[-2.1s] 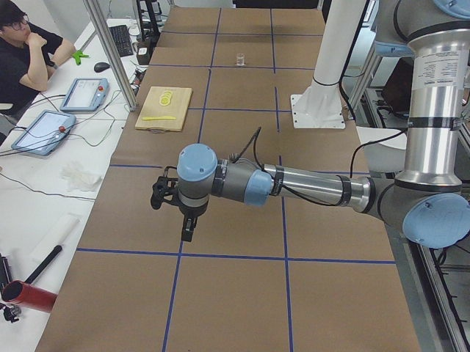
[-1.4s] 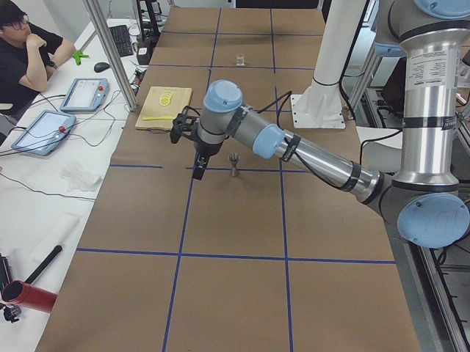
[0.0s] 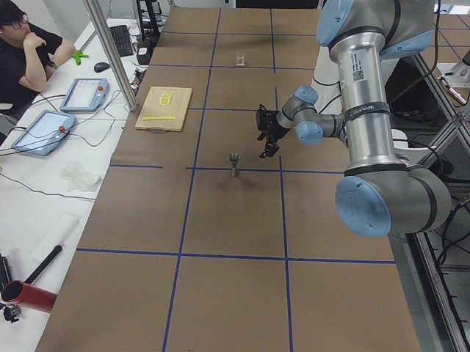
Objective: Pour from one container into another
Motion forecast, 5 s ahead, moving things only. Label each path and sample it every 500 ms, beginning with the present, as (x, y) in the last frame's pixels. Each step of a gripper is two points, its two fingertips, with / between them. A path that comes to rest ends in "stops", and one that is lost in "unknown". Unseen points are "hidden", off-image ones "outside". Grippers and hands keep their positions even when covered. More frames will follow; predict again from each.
steel jigger: (234, 165) (234, 165) (234, 165) (234, 165) (234, 165) (234, 165) (234, 164) (233, 162) (232, 160) (231, 146) (229, 133)
robot's left gripper: (260, 157)/(258, 141) (255, 162)/(252, 148) (246, 166)/(242, 152) (240, 174)/(236, 161) (236, 173)/(232, 160) (231, 172)/(228, 161) (231, 175)/(227, 164) (229, 172)/(227, 166) (228, 161)/(227, 158) (225, 147)/(224, 144) (223, 138)/(223, 135)
robot's right gripper: (226, 4)/outside (230, 6)/(231, 1) (234, 16)/(237, 12) (239, 23)/(241, 19) (242, 29)/(245, 24) (246, 34)/(249, 28) (252, 37)/(254, 31) (253, 37)/(256, 31) (254, 39)/(257, 32) (256, 45)/(258, 38) (251, 48)/(253, 42)

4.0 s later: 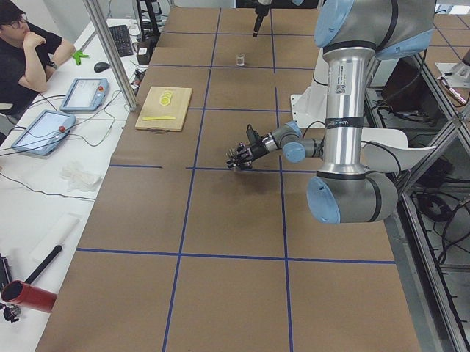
steel jigger: (232, 160) (231, 146) (229, 133) (228, 131) (227, 129) (227, 130) (226, 131) stops
robot's left gripper: (228, 161)/(227, 158) (225, 147)/(224, 144) (223, 138)/(223, 135) (222, 134)/(223, 131) (222, 135)/(223, 132) (221, 136)/(222, 133) (220, 137)/(221, 134) stops
robot's right gripper: (254, 39)/(257, 32) (256, 45)/(258, 38) (251, 48)/(253, 42) (249, 53)/(249, 46) (244, 59)/(244, 51) (241, 63)/(241, 54) (241, 64)/(240, 55) (240, 65)/(240, 57) (239, 65)/(239, 56) (237, 65)/(236, 58) (236, 66)/(235, 59)

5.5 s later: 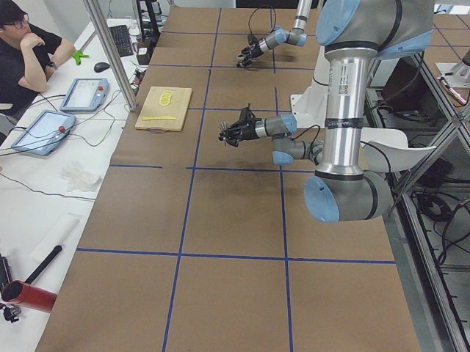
steel jigger: (224, 133) (224, 133) (224, 133) (224, 133) (224, 127) (226, 117) (230, 97) (231, 94) (232, 92) (234, 85) (235, 82)
small clear glass cup: (240, 59) (240, 59) (239, 59) (239, 59) (237, 56) (232, 54) (223, 53) (222, 53) (222, 54) (224, 56) (225, 56)
robot's left gripper: (219, 139)/(220, 136) (219, 139)/(220, 136) (219, 139)/(220, 136) (219, 139)/(220, 135) (219, 131)/(220, 127) (221, 111)/(222, 108) (225, 102)/(227, 99) (227, 98)/(229, 95) (231, 94)/(233, 92) (233, 88)/(236, 86) (233, 88)/(235, 86)
robot's right gripper: (236, 66)/(235, 60) (236, 66)/(235, 60) (235, 66)/(234, 60) (234, 65)/(234, 60) (231, 61)/(231, 56) (226, 56)/(224, 51) (219, 59)/(216, 53) (217, 60)/(213, 54) (219, 62)/(215, 56) stops

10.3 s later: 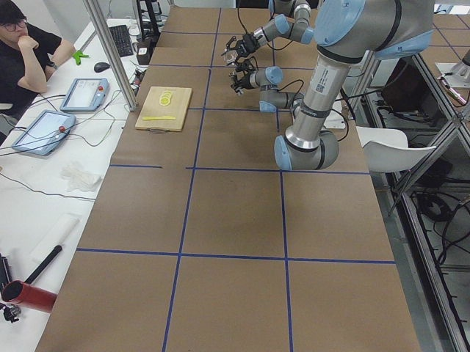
steel jigger: (234, 81) (231, 80) (228, 78) (223, 81) (218, 88) (214, 102) (211, 123) (209, 143) (212, 154) (218, 159) (221, 161)
small clear glass cup: (230, 56) (225, 51) (220, 46) (218, 41) (219, 36) (220, 34) (223, 33) (225, 33) (226, 33) (227, 34) (228, 37)
robot's left gripper: (232, 87)/(234, 85) (230, 86)/(232, 84) (227, 85)/(230, 83) (222, 80)/(224, 78) (215, 90)/(217, 87) (211, 109)/(212, 106) (209, 132)/(210, 128) (202, 150)/(203, 146) (204, 163)/(204, 159) (214, 165)/(214, 161) (217, 167)/(218, 163)
robot's right gripper: (224, 65)/(219, 57) (221, 62)/(216, 53) (215, 56)/(211, 47) (211, 47)/(210, 40) (212, 40)/(212, 35) (214, 38)/(214, 34) (217, 38)/(217, 33) (221, 37)/(221, 33) (221, 37)/(221, 33) (221, 38)/(222, 35) (223, 41)/(224, 38)

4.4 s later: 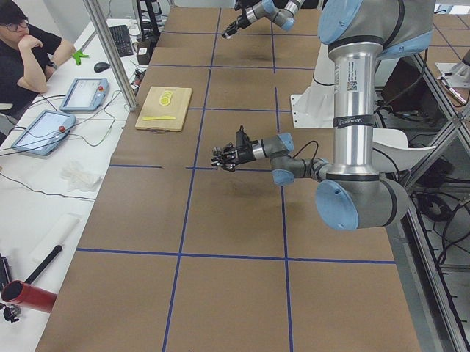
steel jigger: (217, 158) (221, 160) (224, 162) (226, 164) stops
small clear glass cup: (226, 34) (228, 37) (230, 40) (231, 41) (231, 43) (232, 44) (232, 44) (233, 45) (234, 48) (237, 52) (238, 54)
robot's left gripper: (212, 164)/(212, 161) (217, 167)/(217, 163) (218, 168)/(218, 164) (219, 169)/(219, 166) (219, 170)/(220, 164) (222, 172)/(223, 158) (228, 176)/(232, 162) (239, 176)/(244, 161) (244, 175)/(251, 160) stops
robot's right gripper: (221, 37)/(222, 34) (223, 40)/(224, 38) (224, 43)/(225, 41) (226, 45)/(226, 42) (226, 46)/(227, 43) (227, 47)/(227, 44) (227, 48)/(228, 45) (227, 49)/(228, 46) (229, 51)/(229, 48) (233, 56)/(233, 53) (233, 61)/(233, 57)

